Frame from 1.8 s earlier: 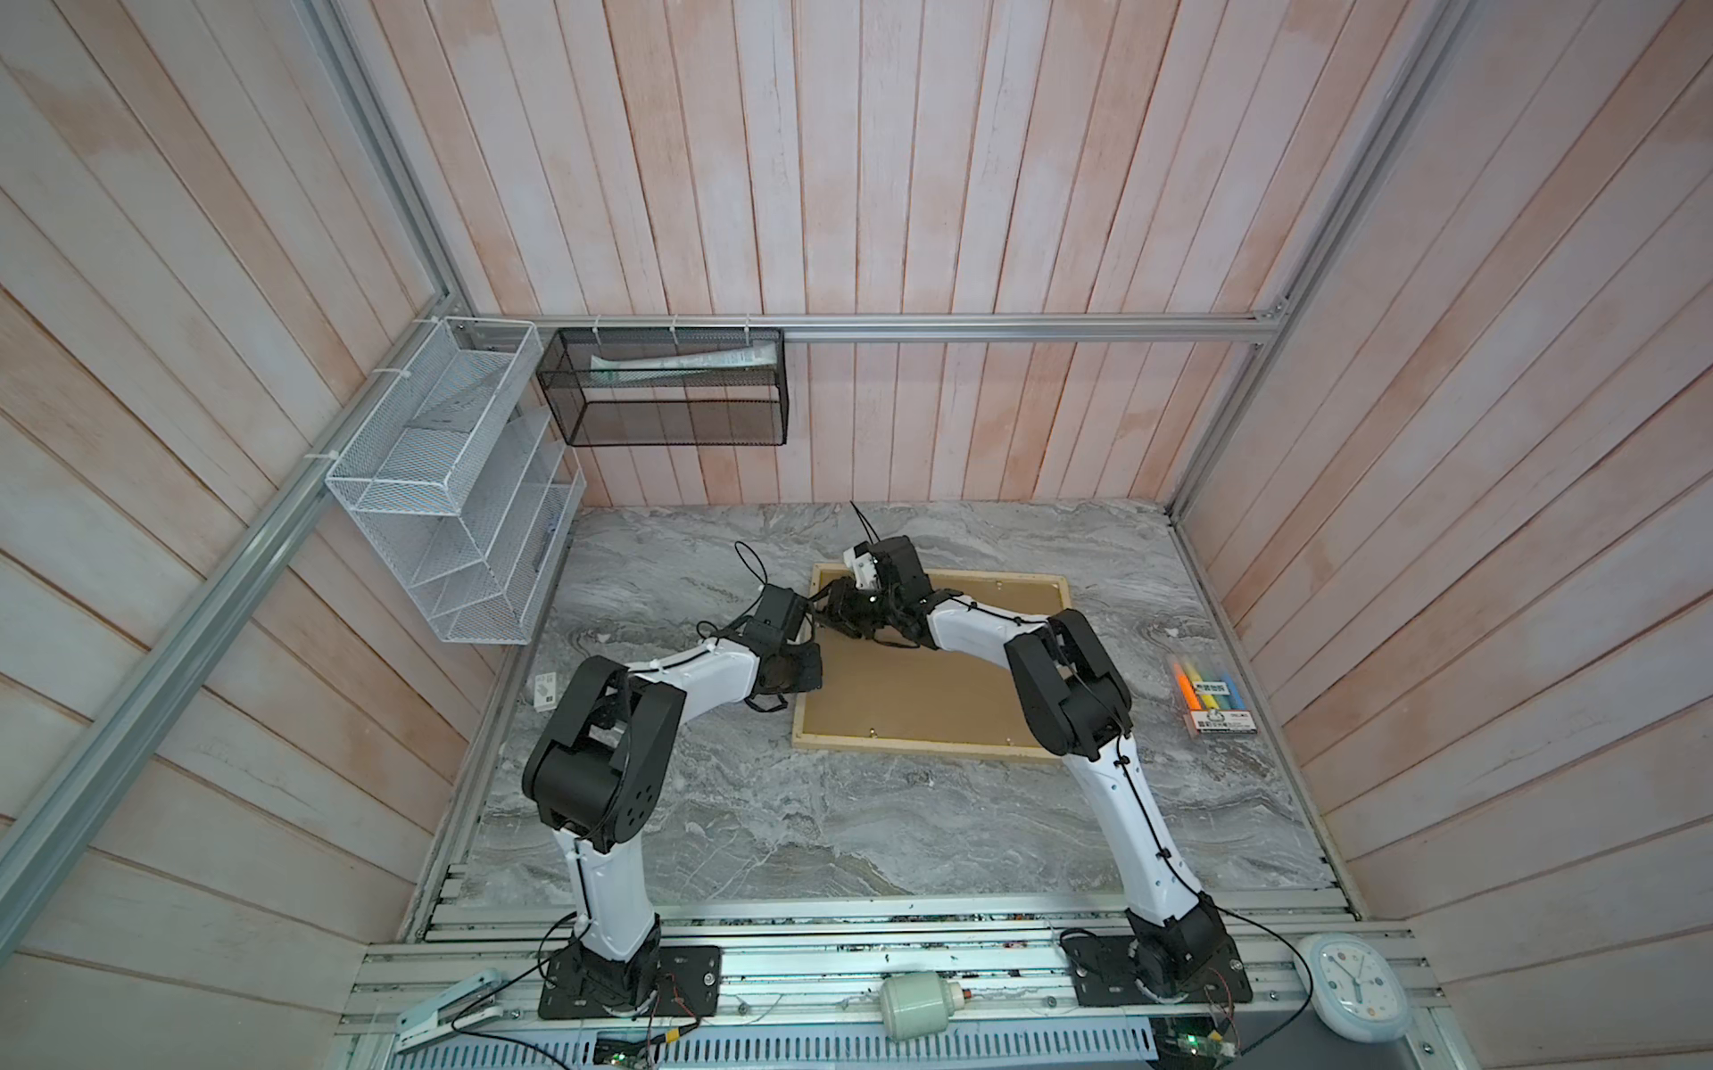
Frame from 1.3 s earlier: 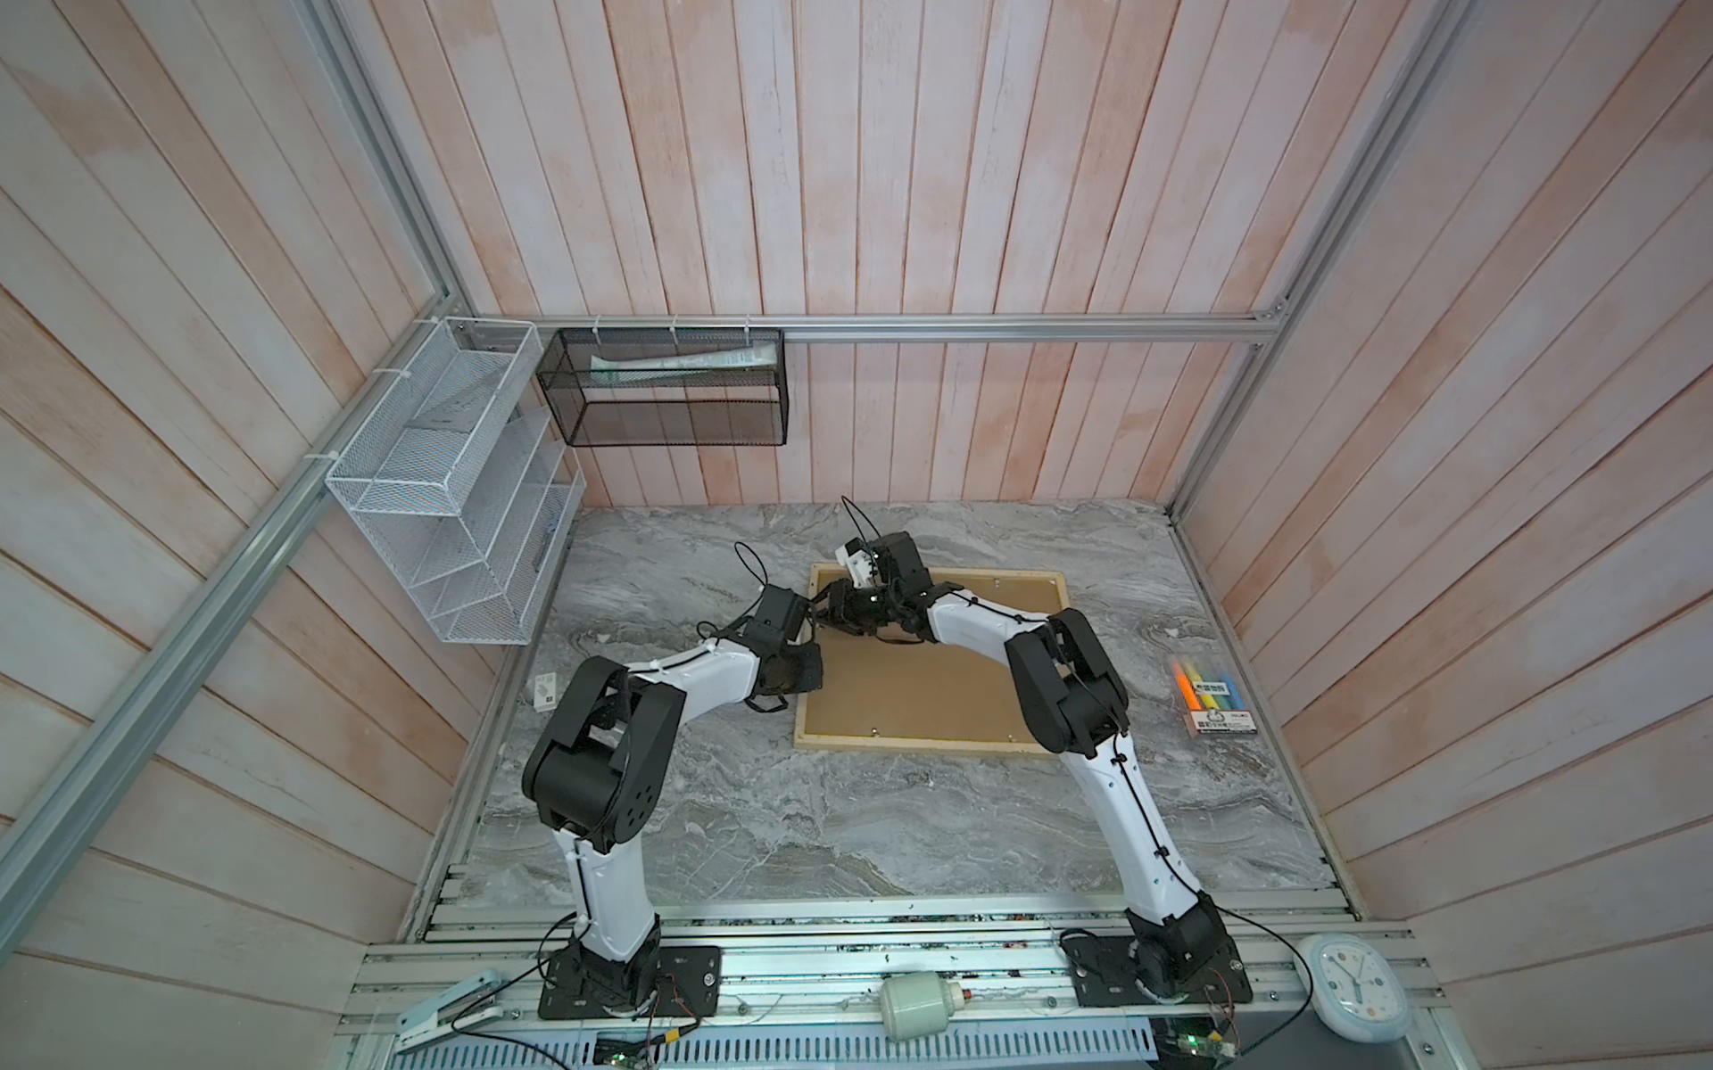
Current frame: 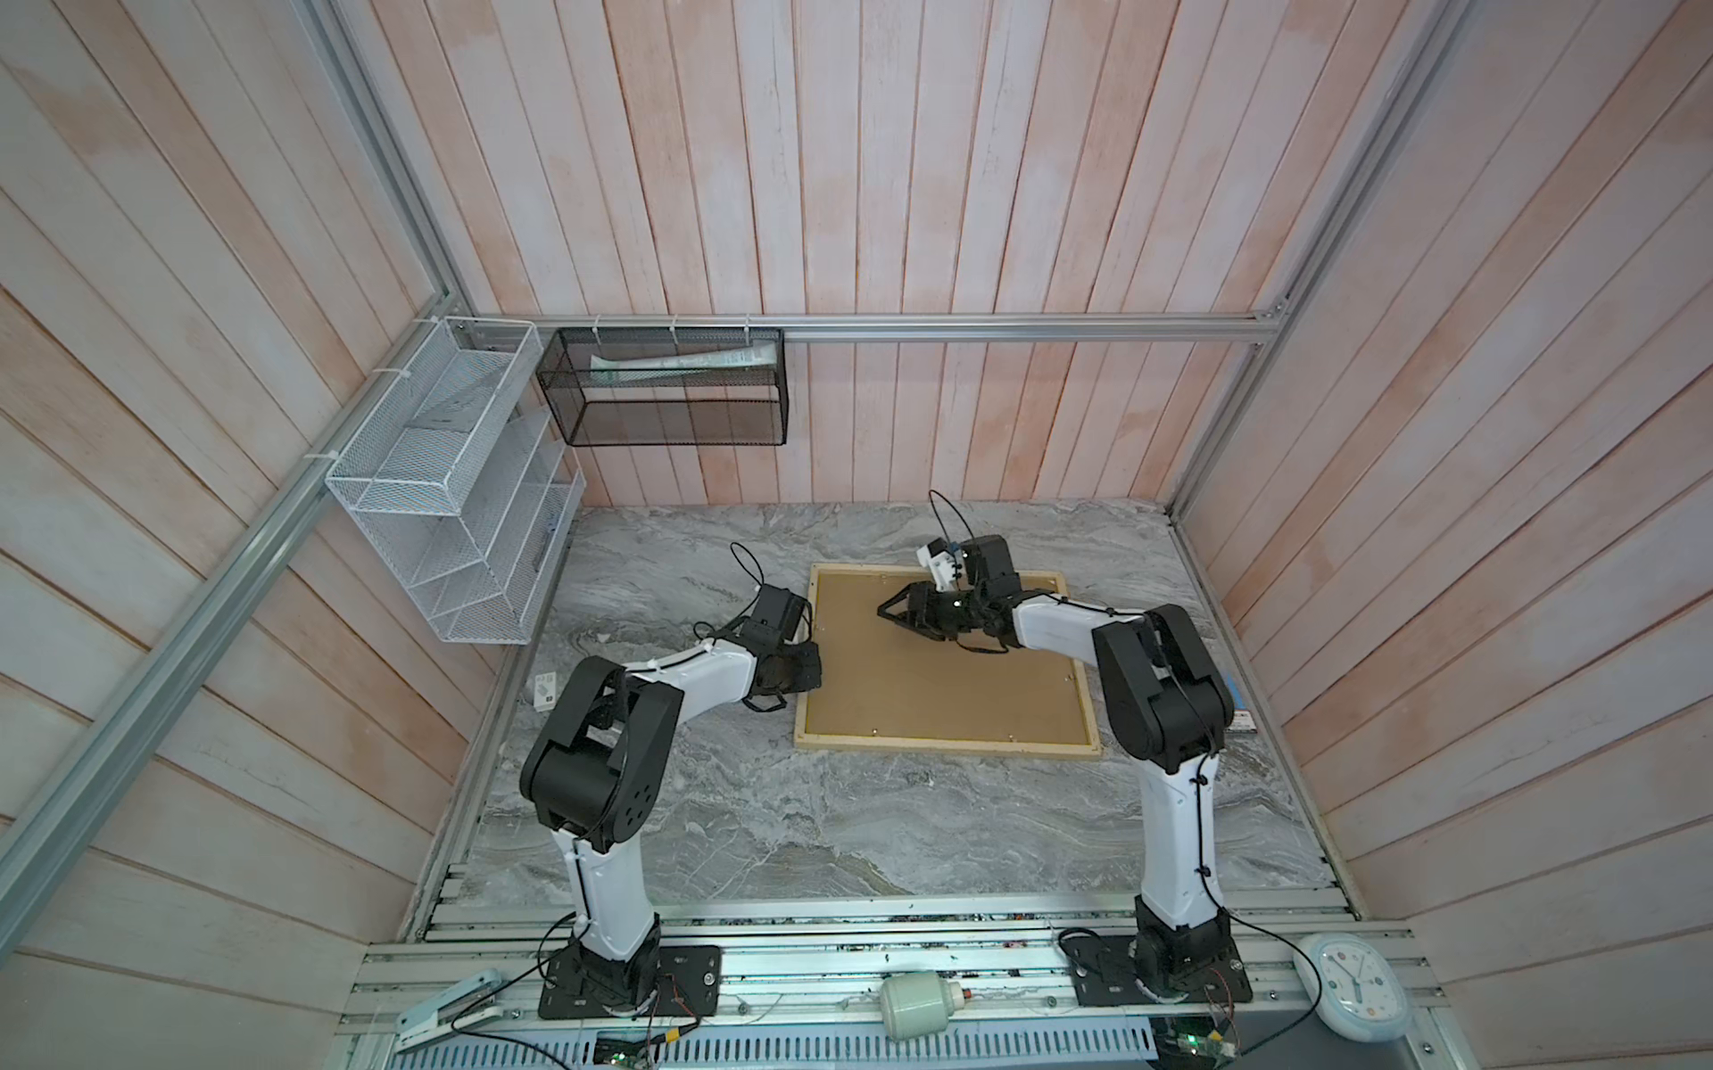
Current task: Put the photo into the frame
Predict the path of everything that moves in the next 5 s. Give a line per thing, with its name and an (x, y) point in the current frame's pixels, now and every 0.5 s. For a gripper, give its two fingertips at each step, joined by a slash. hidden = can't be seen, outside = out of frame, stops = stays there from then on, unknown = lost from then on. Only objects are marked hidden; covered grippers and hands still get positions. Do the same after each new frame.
wooden picture frame with photo: (942, 655) (926, 650) (905, 642) (905, 642) (905, 639) (900, 633) (899, 621) (899, 616) (910, 602) stops
robot's left gripper: (803, 676)/(811, 675) (785, 671)/(794, 669) (761, 671)/(776, 668) (764, 635)/(783, 633) (787, 633)/(809, 635) (823, 639)/(849, 649) (879, 683)/(901, 703) (911, 708)/(929, 734) (914, 695)/(930, 719) (913, 675)/(926, 697) (913, 667)/(926, 688)
robot's right gripper: (879, 611)/(894, 619) (1008, 620)/(1030, 629) (1037, 646)/(1060, 654) (1036, 671)/(1054, 675) (1038, 670)/(1046, 672) (1033, 666)/(1041, 666) (1039, 651)/(1046, 651) (1041, 637)/(1048, 637) stops

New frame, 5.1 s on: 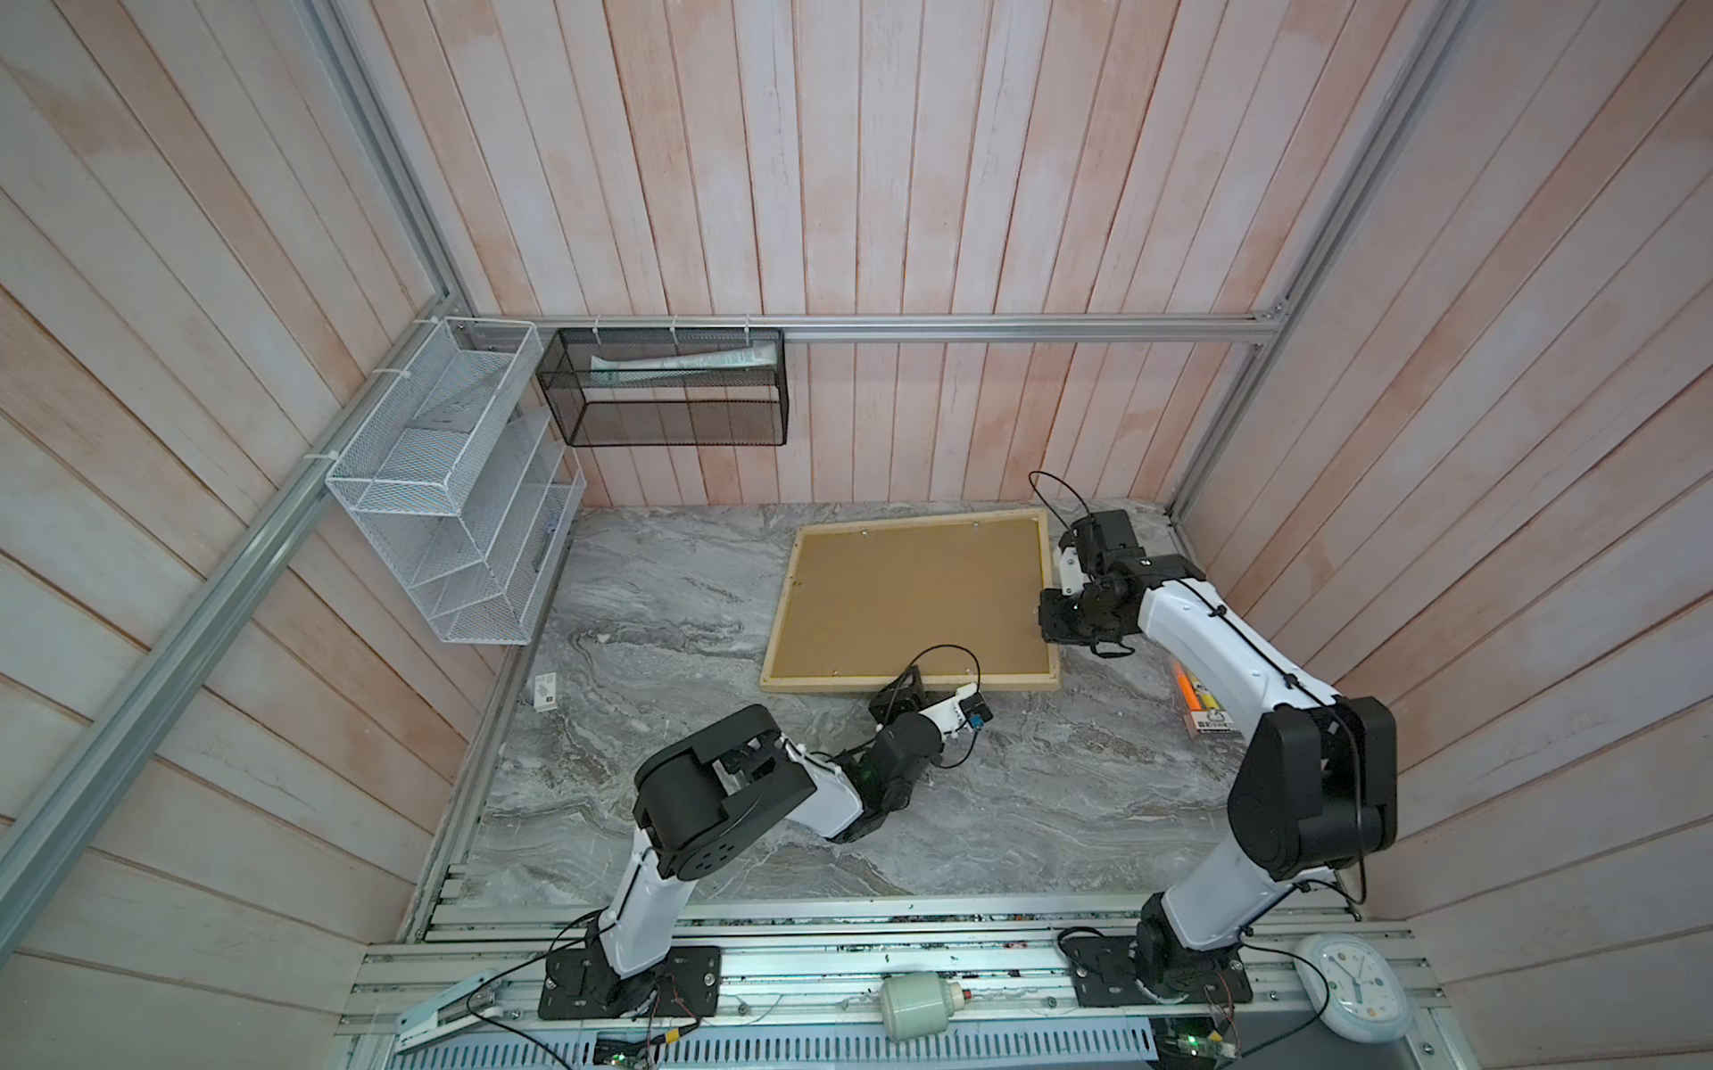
wooden picture frame with photo: (915, 597) (915, 597) (910, 607) (910, 603) (907, 593) (902, 580) (897, 567) (891, 554) (881, 551) (871, 556) (853, 568)
robot's left gripper: (913, 667)/(926, 687) (917, 673)/(924, 686) (914, 679)/(919, 692) (916, 673)/(919, 687) (930, 642)/(933, 657) (924, 602)/(928, 617) (943, 567)/(947, 581) (937, 540)/(943, 553) (918, 509)/(926, 521) (907, 498)/(917, 509) (882, 485)/(893, 492)
robot's right gripper: (1047, 629)/(1054, 630) (1048, 629)/(1056, 629) (1053, 622)/(1077, 624) (1101, 611)/(1128, 617) (1105, 615)/(1131, 623) (1116, 613)/(1142, 621) (1113, 614)/(1139, 622) stops

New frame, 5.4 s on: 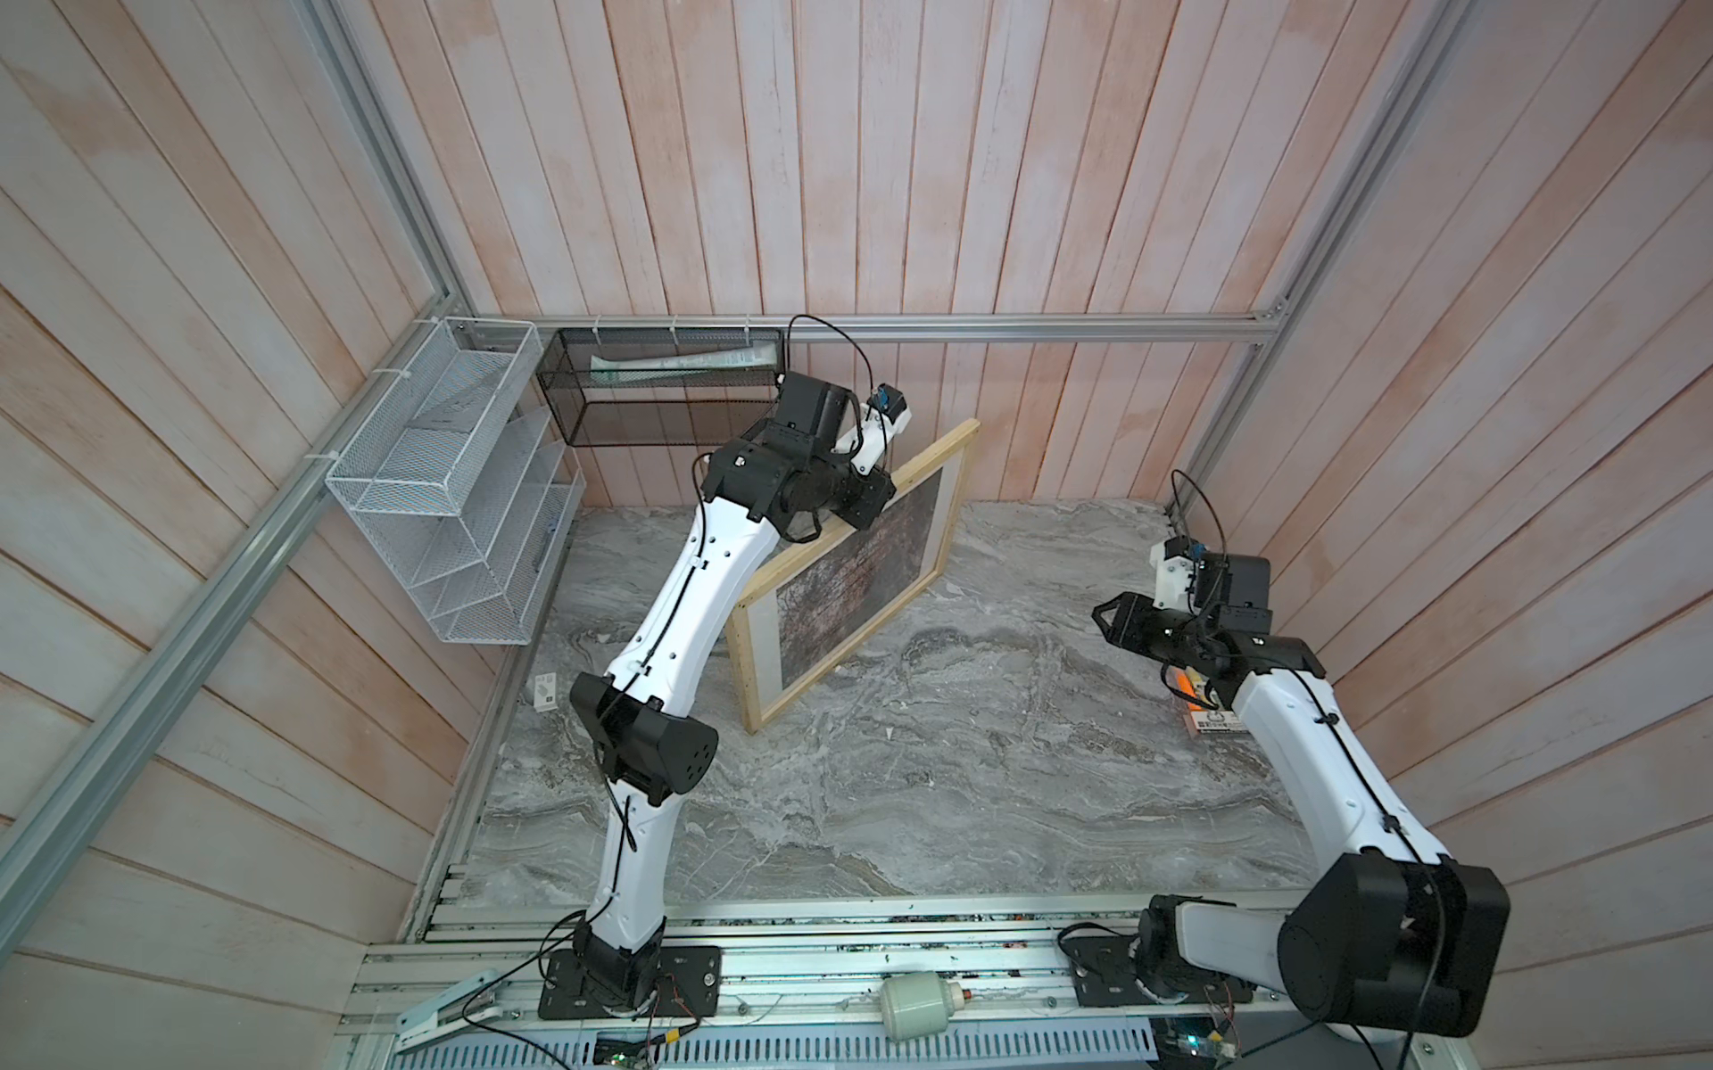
wooden picture frame with photo: (851, 570) (851, 570) (851, 570) (851, 570) (851, 570) (851, 570) (866, 576) (889, 606) (890, 623) (895, 630) (897, 640)
robot's left gripper: (880, 484)/(891, 491) (878, 475)/(895, 486) (875, 474)/(895, 487) (881, 482)/(901, 496) (878, 488)/(893, 499) (882, 489)/(893, 497) (847, 473)/(859, 473) (855, 513)/(865, 509) (818, 552)/(825, 546) (810, 567)/(817, 560) (803, 592)/(815, 581)
robot's right gripper: (1097, 612)/(1120, 620) (1096, 611)/(1119, 620) (1095, 611)/(1117, 620) (1084, 612)/(1105, 620) (1083, 611)/(1105, 620) (1083, 611)/(1105, 620) (1080, 618)/(1102, 627) (1077, 630)/(1098, 639) (1063, 649)/(1083, 658) (1054, 660)/(1072, 670) (1038, 672)/(1056, 682)

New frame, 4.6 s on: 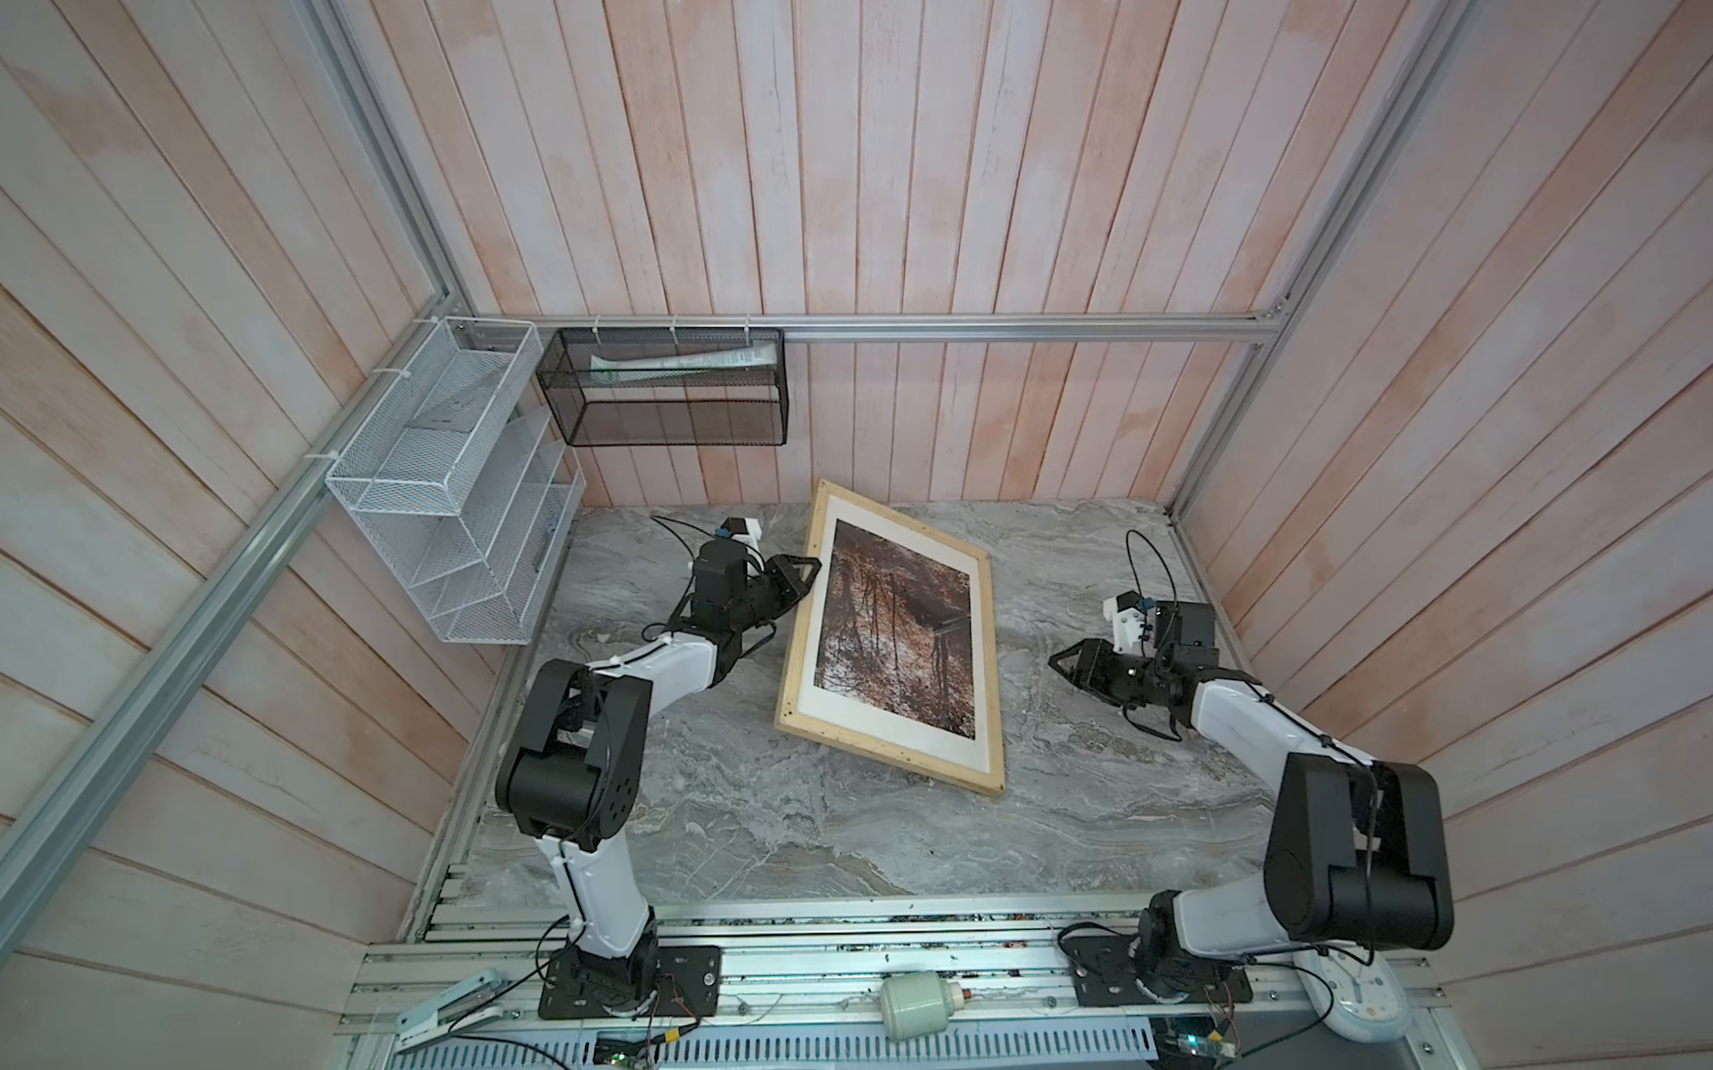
robot's left gripper: (810, 570)/(818, 562) (805, 598)/(817, 587) (801, 613)/(815, 601) (791, 630)/(808, 617) (774, 608)/(794, 597) (745, 630)/(763, 622) (747, 683)/(763, 677) (761, 697)/(776, 692) (782, 726)/(797, 722) (826, 739)/(839, 736) (802, 664)/(816, 661)
robot's right gripper: (1053, 661)/(1070, 671) (1035, 673)/(1052, 683) (1021, 681)/(1039, 690) (1019, 682)/(1038, 691) (1022, 673)/(1040, 681) (1034, 651)/(1047, 657) (1033, 637)/(1042, 641) (1024, 619)/(1030, 622) (977, 589)/(983, 592) (922, 560)/(927, 561) (931, 589)/(937, 591)

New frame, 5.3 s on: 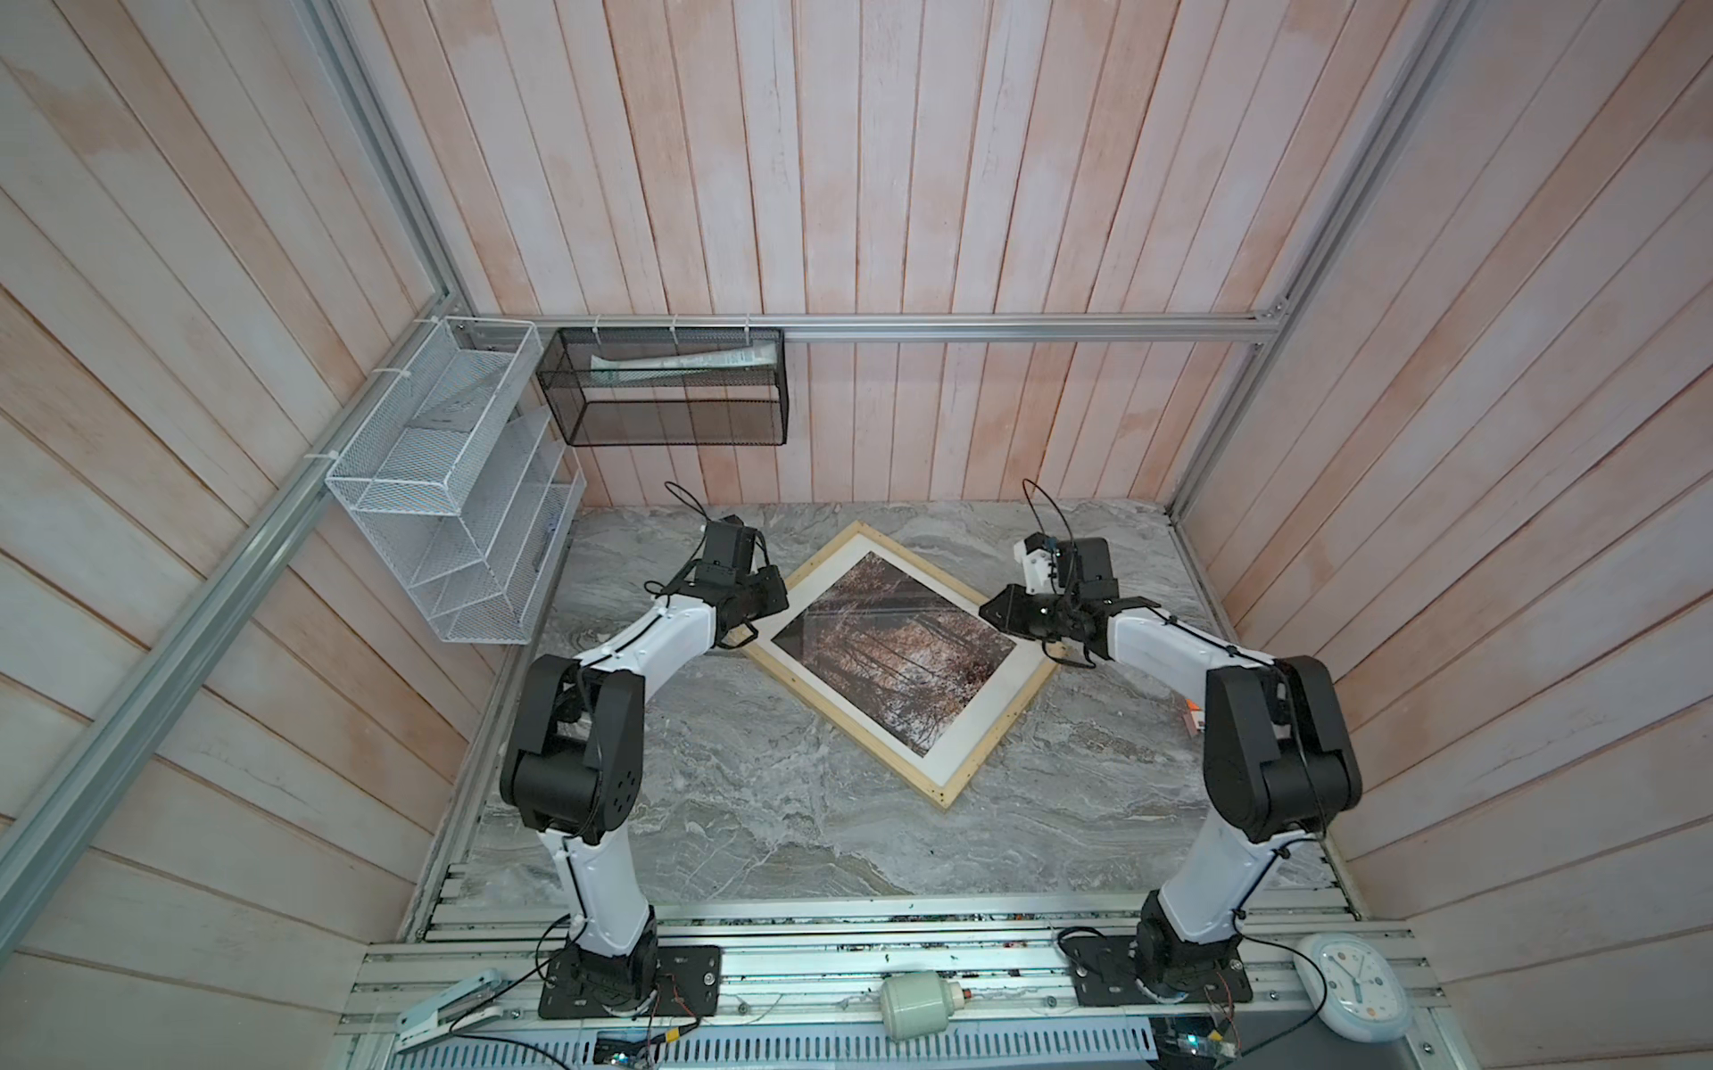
robot's left gripper: (767, 595)/(780, 591) (745, 590)/(755, 586) (749, 591)/(758, 587) (750, 600)/(758, 597) (738, 631)/(743, 628) (754, 691)/(759, 690) (780, 743)/(785, 742) (791, 794)/(796, 792) (798, 701)/(803, 700) (765, 614)/(778, 610) (764, 594)/(776, 590)
robot's right gripper: (982, 611)/(988, 613) (1038, 702)/(1045, 705) (1035, 713)/(1041, 716) (1030, 709)/(1036, 712) (1029, 678)/(1034, 681) (1032, 627)/(1037, 630) (1008, 591)/(1013, 593) (964, 567)/(969, 570) (1032, 586)/(1038, 590) (1024, 671)/(1036, 680) (991, 697)/(1007, 709)

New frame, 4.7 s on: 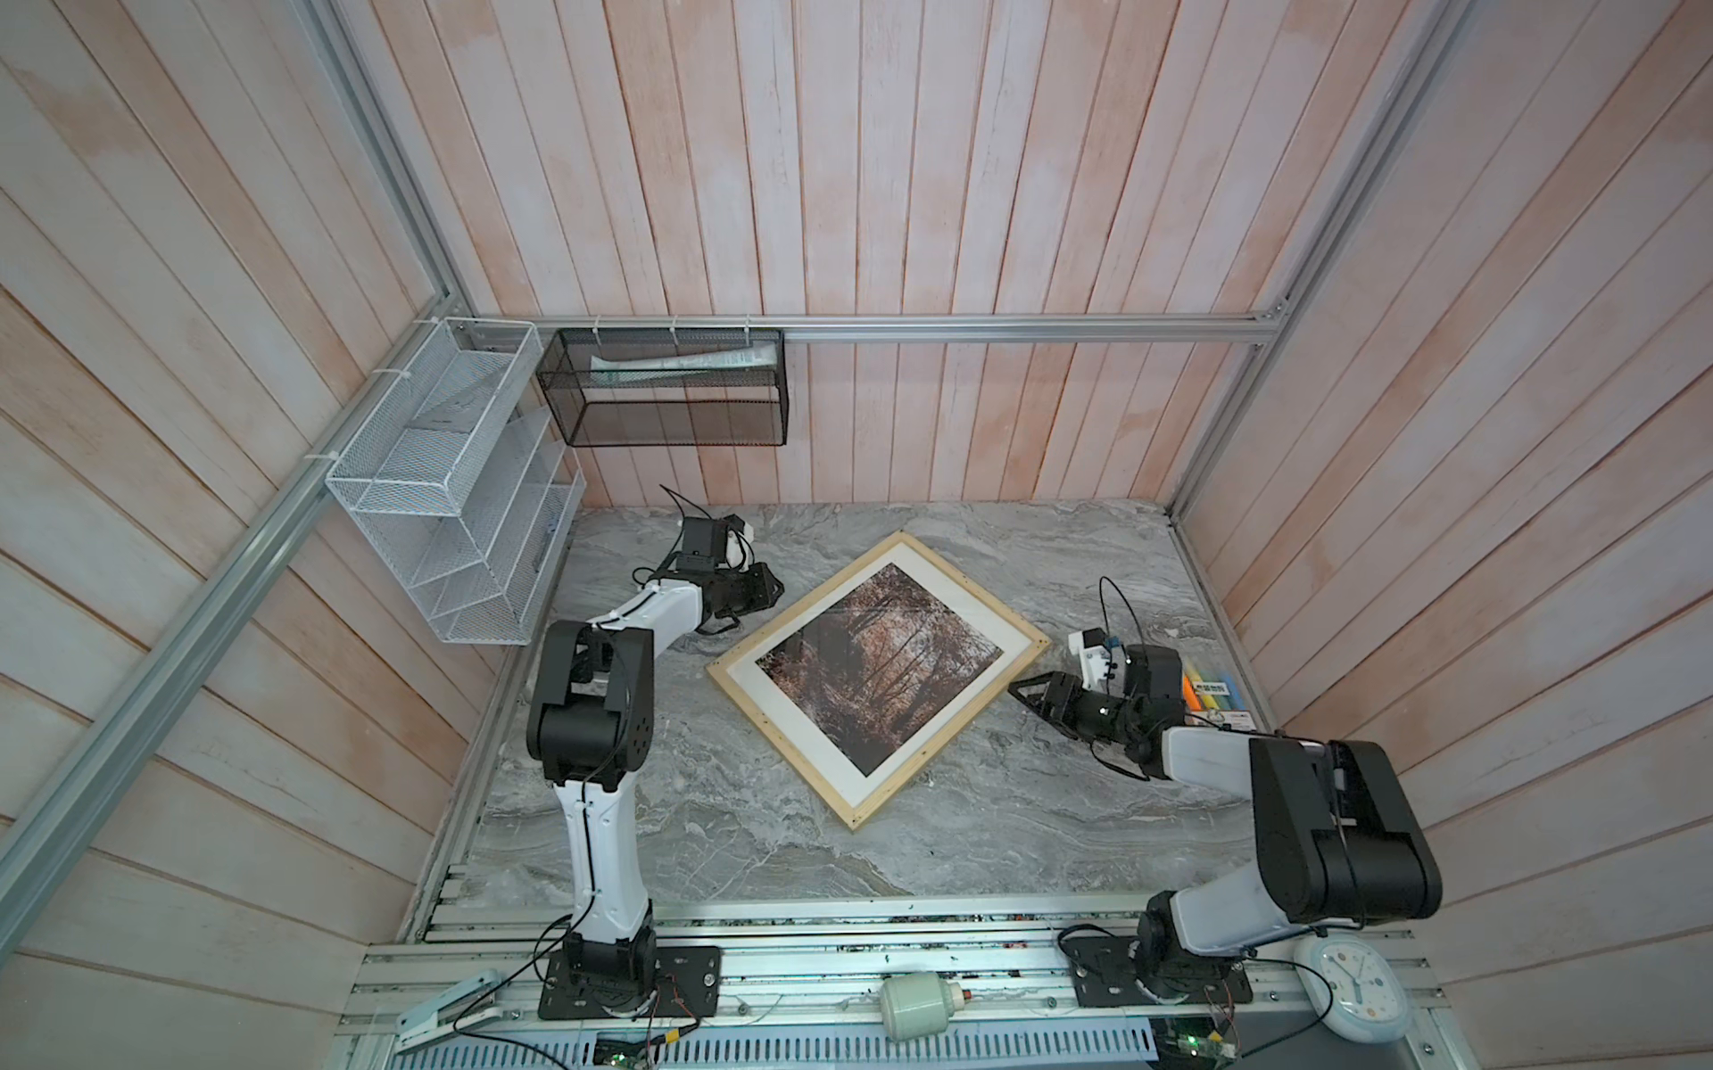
wooden picture frame with photo: (881, 666) (881, 666) (875, 663) (881, 653) (889, 639) stops
robot's left gripper: (770, 592)/(783, 588) (763, 595)/(776, 591) (770, 611)/(781, 607) (773, 640)/(782, 635) (781, 651)/(788, 645) (778, 656)/(786, 650) (776, 656)/(784, 650) (775, 657)/(783, 652) (774, 661)/(787, 653) (768, 665)/(785, 656) (752, 648)/(773, 640)
robot's right gripper: (1012, 687)/(1027, 699) (988, 702)/(1004, 714) (978, 685)/(992, 697) (979, 639)/(993, 649) (978, 609)/(991, 617) (970, 598)/(982, 606) (964, 590)/(975, 599) (961, 587)/(973, 595) (962, 586)/(973, 595) (969, 588)/(979, 598) (998, 594)/(1010, 606)

